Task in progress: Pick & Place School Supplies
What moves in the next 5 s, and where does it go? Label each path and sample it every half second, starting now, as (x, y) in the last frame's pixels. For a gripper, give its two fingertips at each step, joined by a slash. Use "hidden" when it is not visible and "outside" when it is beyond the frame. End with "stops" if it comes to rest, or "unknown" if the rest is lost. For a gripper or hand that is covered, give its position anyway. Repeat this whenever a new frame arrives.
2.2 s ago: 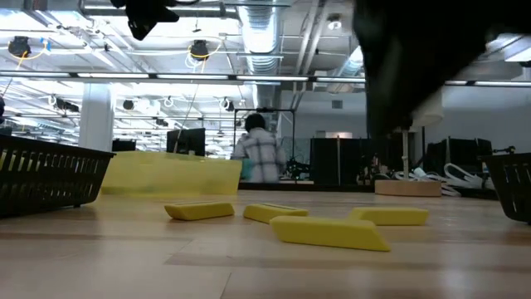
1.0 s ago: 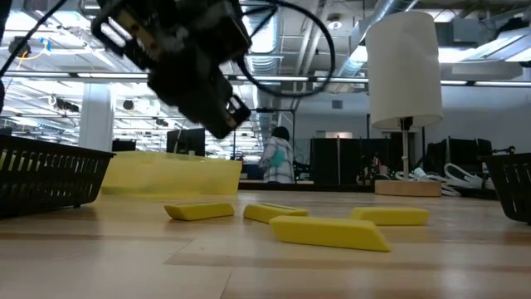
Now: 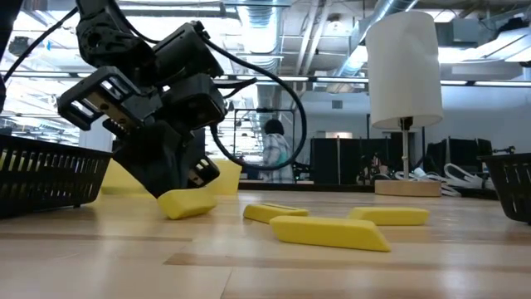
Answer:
yellow eraser: (187, 203) (216, 211) (216, 211) (216, 211) (216, 211) (217, 211) (217, 211) (212, 205) stops
robot's left gripper: (176, 211)/(176, 211) (189, 183)/(189, 183) (206, 148)/(206, 148) (204, 179)/(204, 179) (209, 177)/(209, 177) (217, 205)/(217, 205) (210, 211)/(210, 211) (189, 224)/(189, 224) (187, 229)/(187, 229) (179, 232)/(179, 232) (156, 157)/(156, 157)

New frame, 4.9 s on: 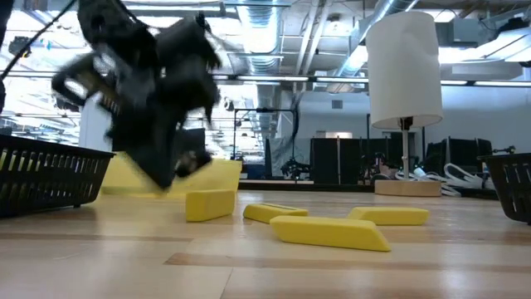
yellow eraser: (210, 205) (210, 205) (210, 205) (210, 205) (210, 205) (210, 205) (210, 205) (210, 205) (210, 205) (210, 205) (217, 192)
robot's left gripper: (164, 192)/(164, 192) (140, 58)/(134, 54) (126, 26)/(118, 15) (109, 36)/(103, 24) (107, 47)/(102, 36) (111, 50)/(107, 40) stops
robot's right gripper: outside outside outside (260, 17)/(253, 22) (246, 99)/(227, 99) (237, 126)/(217, 126) (233, 144)/(210, 144) (231, 182)/(207, 181) (215, 177)/(193, 177) (214, 175)/(192, 176) (215, 218)/(195, 216)

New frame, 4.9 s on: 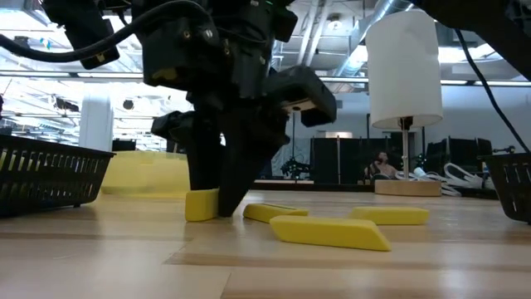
yellow eraser: (210, 205) (247, 141) (285, 76) (324, 5) hidden hidden hidden hidden hidden hidden hidden
robot's left gripper: (110, 50)/(106, 40) (111, 50)/(106, 40) (119, 56)/(115, 47) (119, 55)/(114, 47) (116, 53)/(111, 44) (118, 51)/(113, 42) (117, 52)/(112, 43) (117, 54)/(113, 45) (120, 55)/(116, 46) (120, 55)/(116, 46) (146, 30)/(142, 20)
robot's right gripper: (225, 218)/(203, 217) (200, 208)/(198, 208) (259, 106)/(259, 108) (319, 12)/(320, 16) outside outside outside outside outside outside outside/(359, 7)

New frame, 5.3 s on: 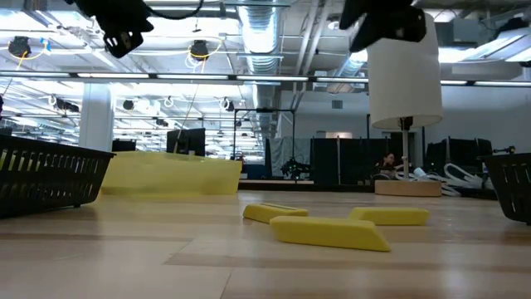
robot's left gripper: (150, 29)/(147, 19) (177, 78)/(175, 69) (180, 94)/(179, 87) (184, 99)/(183, 93) (183, 101)/(182, 95) (182, 101)/(181, 95) (181, 102)/(180, 96) stops
robot's right gripper: (343, 30)/(352, 51) (371, 123)/(371, 124) (365, 198)/(365, 198) (358, 188)/(358, 188) (374, 172)/(374, 172) (401, 208)/(401, 208) (381, 203)/(381, 203) (377, 198)/(377, 198) (383, 203)/(383, 203) (385, 202)/(385, 202) (396, 226)/(396, 226)

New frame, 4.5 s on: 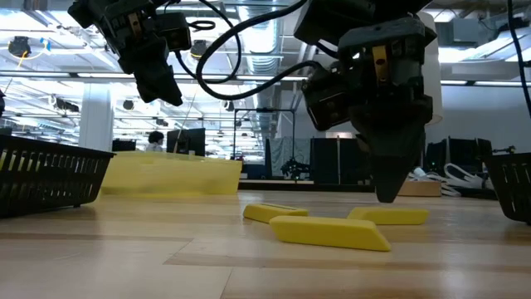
yellow eraser: (388, 216) (381, 210) (376, 207) stops
robot's left gripper: (179, 103)/(178, 98) (179, 104)/(178, 98) (182, 106)/(181, 101) (173, 121)/(172, 115) (176, 80)/(174, 73) (172, 67)/(170, 59) (166, 70)/(164, 62) (158, 77)/(156, 70) stops
robot's right gripper: (385, 202)/(385, 202) (396, 226)/(396, 226) (367, 223)/(367, 223) (332, 212)/(332, 212) (316, 96)/(317, 98) (387, 68)/(405, 106) (357, 149)/(375, 169) (375, 169)/(387, 183) (365, 176)/(378, 189) (357, 176)/(370, 188) (346, 201)/(361, 212)

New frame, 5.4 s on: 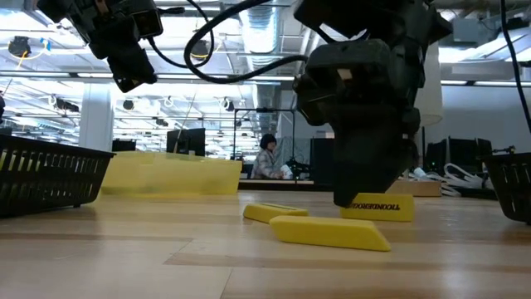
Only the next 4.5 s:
yellow eraser: (377, 207) (430, 153) (483, 99) (526, 56) hidden hidden hidden hidden hidden hidden
robot's left gripper: (154, 82)/(151, 74) (154, 82)/(151, 74) (158, 83)/(156, 77) (166, 77)/(163, 70) (166, 77)/(164, 70) (167, 75)/(165, 68) outside (237, 16)/(236, 5) (226, 34)/(222, 21) (245, 74)/(244, 74)
robot's right gripper: (349, 220)/(362, 228) (359, 227)/(360, 228) (359, 123)/(360, 125) outside outside outside outside outside outside outside

